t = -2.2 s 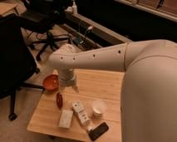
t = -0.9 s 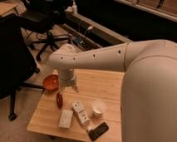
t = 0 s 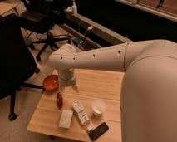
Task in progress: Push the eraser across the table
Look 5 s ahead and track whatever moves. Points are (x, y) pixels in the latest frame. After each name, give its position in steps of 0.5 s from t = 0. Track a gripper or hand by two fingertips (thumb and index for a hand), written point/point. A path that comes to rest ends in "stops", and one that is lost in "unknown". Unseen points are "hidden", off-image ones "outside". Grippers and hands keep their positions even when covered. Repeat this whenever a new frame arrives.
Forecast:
robot's right gripper: (62, 93)/(79, 91) (64, 91)/(81, 90) (68, 101)/(86, 101) (70, 113)/(89, 112) (77, 122)/(92, 122) (87, 125)/(88, 125) (92, 128)/(93, 128) (96, 130)/(97, 130) (97, 133)/(98, 133) (100, 137)/(101, 136) (102, 139)/(103, 139)

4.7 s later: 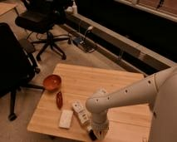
black eraser: (99, 131) (99, 131) (98, 131) (96, 128) (94, 125) (92, 121) (91, 117) (88, 111) (85, 106) (83, 102) (82, 98)
white power strip: (81, 113) (81, 113) (81, 112) (79, 111) (78, 108) (76, 105) (74, 102) (71, 98) (69, 94) (68, 91) (67, 87)
clear plastic cup: hidden hidden hidden hidden hidden hidden (95, 97) (94, 93) (92, 90) (91, 88) (89, 85)
red bowl: (52, 82) (52, 82) (52, 82) (52, 82) (52, 82) (52, 82) (52, 82) (52, 82) (51, 82) (50, 81) (49, 80)
human hand: outside (10, 33)/(12, 30) (10, 35)/(12, 31) (9, 33)/(11, 30) (10, 33)/(12, 30) outside outside outside outside outside (17, 34)/(20, 33)
robot's right gripper: (101, 137)/(102, 137) (102, 139)/(104, 139) (100, 138)/(101, 137) (98, 135)/(99, 135) (95, 130)/(97, 130) (93, 127)/(94, 127) (92, 122)/(93, 122) (89, 116)/(90, 116) (86, 110)/(87, 110) (83, 105)/(84, 104) (81, 103)/(83, 102)

